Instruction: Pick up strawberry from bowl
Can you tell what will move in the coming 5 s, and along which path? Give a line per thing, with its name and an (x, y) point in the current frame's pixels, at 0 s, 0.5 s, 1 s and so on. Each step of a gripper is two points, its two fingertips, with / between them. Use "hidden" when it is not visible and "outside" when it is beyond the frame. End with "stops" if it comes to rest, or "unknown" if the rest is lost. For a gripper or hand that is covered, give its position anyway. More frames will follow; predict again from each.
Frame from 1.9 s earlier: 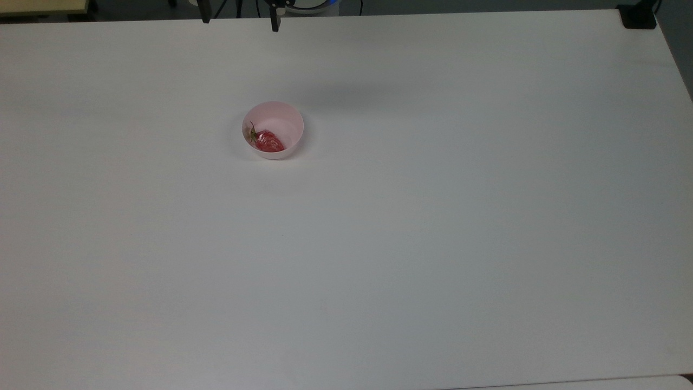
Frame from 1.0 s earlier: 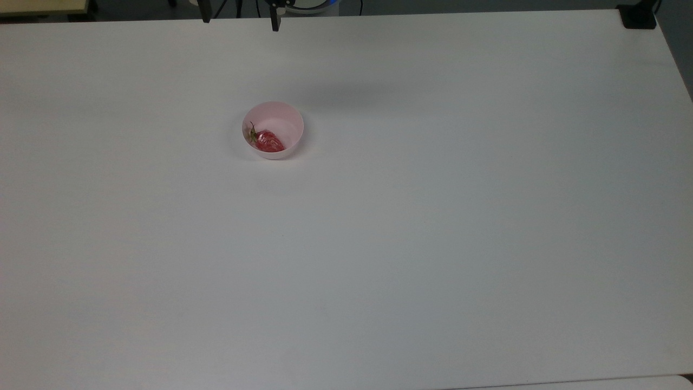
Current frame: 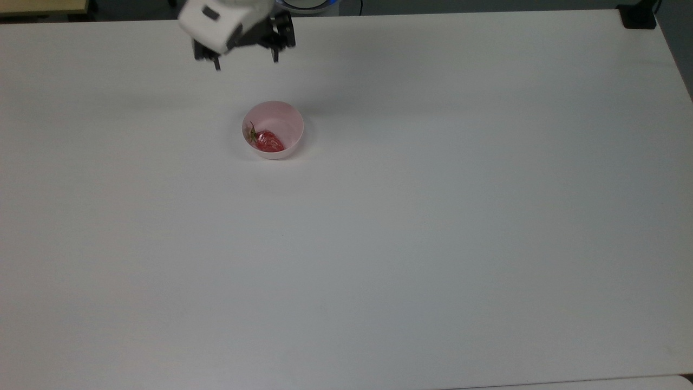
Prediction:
gripper: (223, 72)/(275, 65) (232, 122)/(277, 109) (244, 136)/(283, 117) (251, 138)/(286, 120) (249, 127)/(289, 130) (264, 118)/(290, 138) (266, 129)/(288, 151) (272, 135)/(283, 146) (273, 136)/(280, 144) (261, 127)/(283, 149) (255, 127)/(275, 148)

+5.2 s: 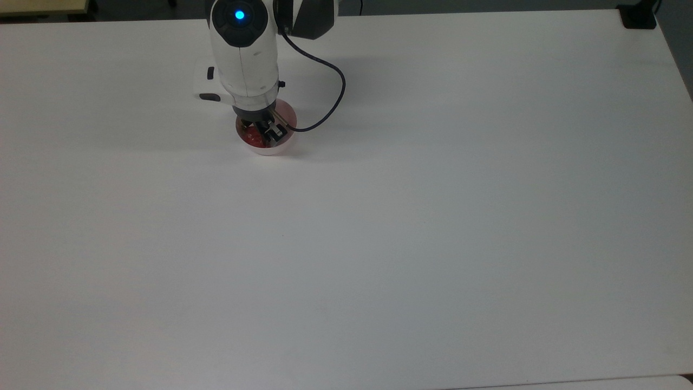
red strawberry: (257, 135) (253, 139) (250, 137) (244, 139) (238, 143) (239, 145) (237, 145) (236, 145) (235, 146) (231, 147) (230, 148)
pink bowl: (266, 127) (261, 129) (261, 129) (250, 131) (239, 135) stops
gripper: (253, 130)/(270, 148) (256, 136)/(262, 143) (252, 127)/(273, 148) (252, 134)/(265, 147) (253, 137)/(259, 144) (240, 131)/(263, 144) (224, 126)/(251, 146) (224, 133)/(245, 157) (226, 135)/(247, 159) (229, 145)/(243, 161) (231, 149)/(240, 160)

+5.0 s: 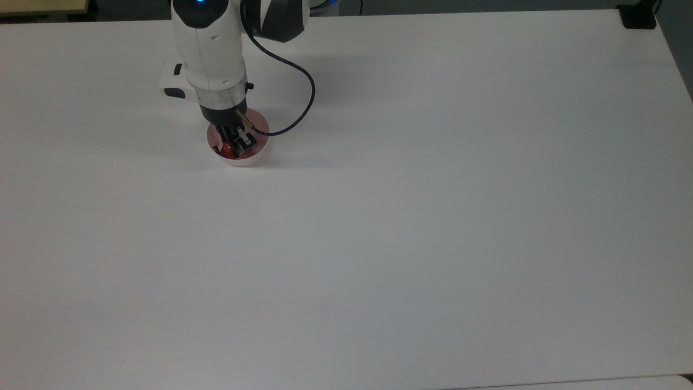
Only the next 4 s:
red strawberry: (230, 148) (232, 146) (224, 132) (196, 121) (172, 132) (161, 138) stops
gripper: (231, 149)/(240, 160) (234, 145)/(243, 156) (230, 128)/(240, 138) (187, 114)/(202, 122) (162, 128)/(178, 128) (149, 137)/(177, 137) (129, 105)/(176, 111) (172, 12)/(226, 15) (192, 15)/(253, 20)

